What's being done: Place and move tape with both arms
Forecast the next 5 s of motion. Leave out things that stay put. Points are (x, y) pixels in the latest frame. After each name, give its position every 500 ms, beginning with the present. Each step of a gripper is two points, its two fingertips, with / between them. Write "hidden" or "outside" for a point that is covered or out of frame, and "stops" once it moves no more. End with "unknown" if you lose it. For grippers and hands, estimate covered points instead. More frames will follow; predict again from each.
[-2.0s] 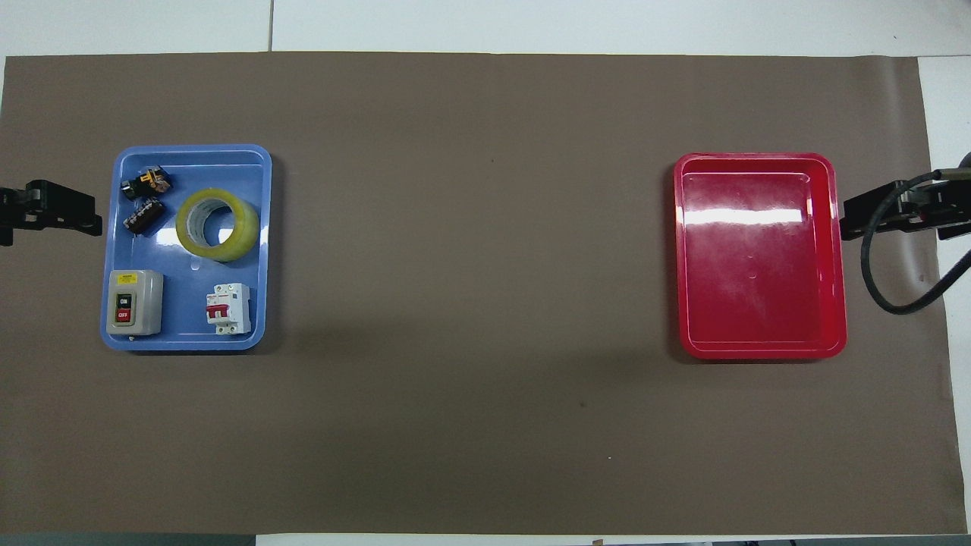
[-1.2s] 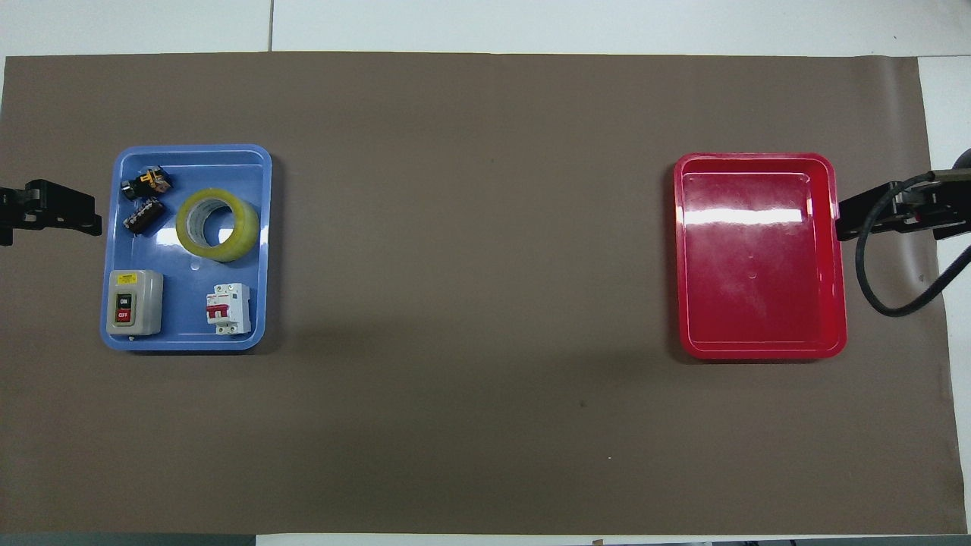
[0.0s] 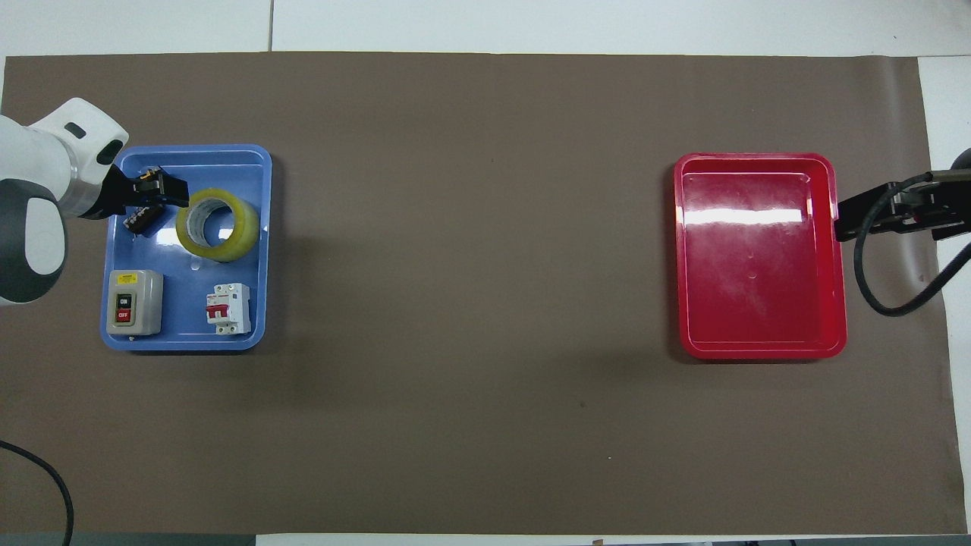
yellow tape roll: (217, 224) (217, 224) (218, 224) (214, 222) (226, 212) (316, 200) (455, 234) hidden hidden (516, 268) (516, 268)
robot's left gripper: (177, 195)/(118, 204) (200, 212)/(154, 219) (191, 222)/(179, 224) (190, 222)/(178, 224) (161, 206)/(147, 208) (292, 199)/(279, 202) (433, 234)/(421, 238) (491, 261)/(479, 264) (502, 273)/(490, 276) (482, 251)/(457, 257) (381, 204)/(317, 218)
robot's right gripper: (937, 228)/(845, 229) (937, 228)/(844, 229) (937, 228)/(844, 229) (937, 228)/(844, 229) (937, 228)/(844, 229) (937, 228)/(844, 229) (937, 228)/(844, 229) (937, 228)/(844, 229) (935, 229)/(843, 230) (934, 230)/(842, 232) (871, 224)/(785, 231)

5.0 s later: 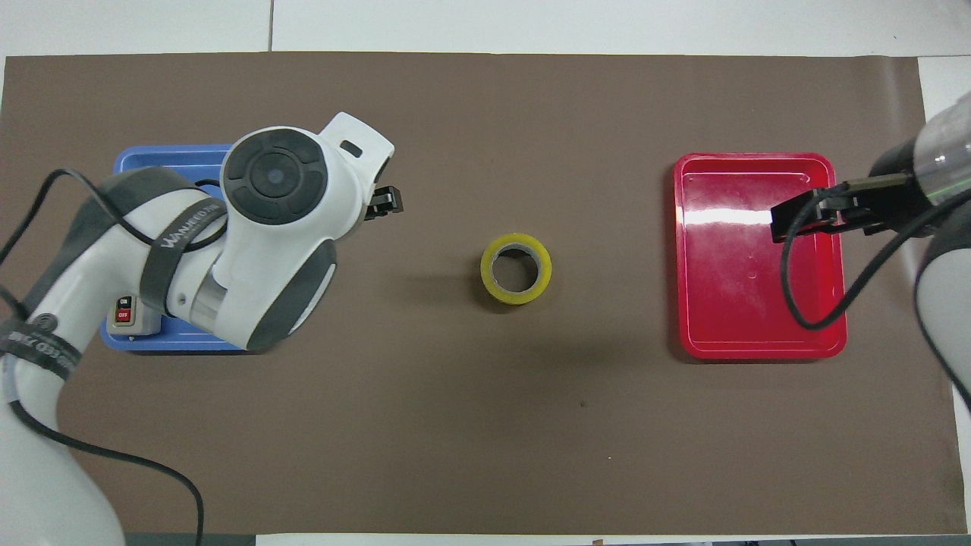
yellow tape roll: (516, 268) (516, 268) (516, 268) (516, 268) (516, 268) (521, 263) (571, 219) (737, 198) (769, 240) (763, 258) (760, 258)
robot's left gripper: (371, 203)/(306, 216) (231, 199)/(159, 210) (99, 218)/(18, 229) (76, 221)/outside (89, 222)/(7, 231) stops
robot's right gripper: (857, 223)/(772, 231) (630, 220)/(562, 228) (579, 249)/(522, 259) (563, 255)/(512, 267) (566, 257)/(516, 269) (551, 259)/(537, 262) (603, 215)/(590, 216) (771, 191)/(758, 194) (798, 231)/(786, 234) (791, 249)/(779, 252) (790, 247)/(778, 251)

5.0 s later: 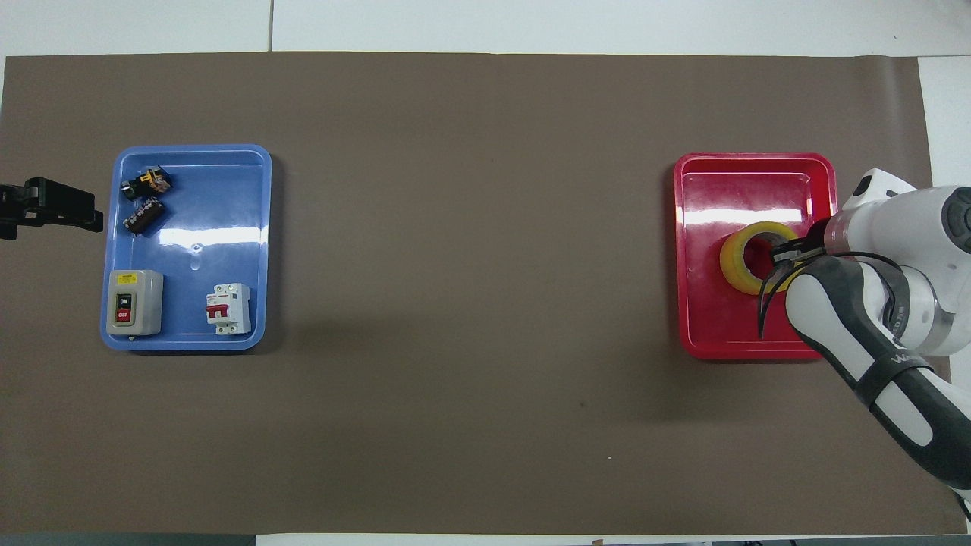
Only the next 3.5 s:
robot's right gripper: (790, 247)/(778, 251) (789, 251)/(774, 256) (835, 210)/(777, 221) (830, 189)/(758, 189) (954, 235)/(859, 228) (949, 233)/(858, 223) (963, 239)/(867, 234) outside/(876, 234)

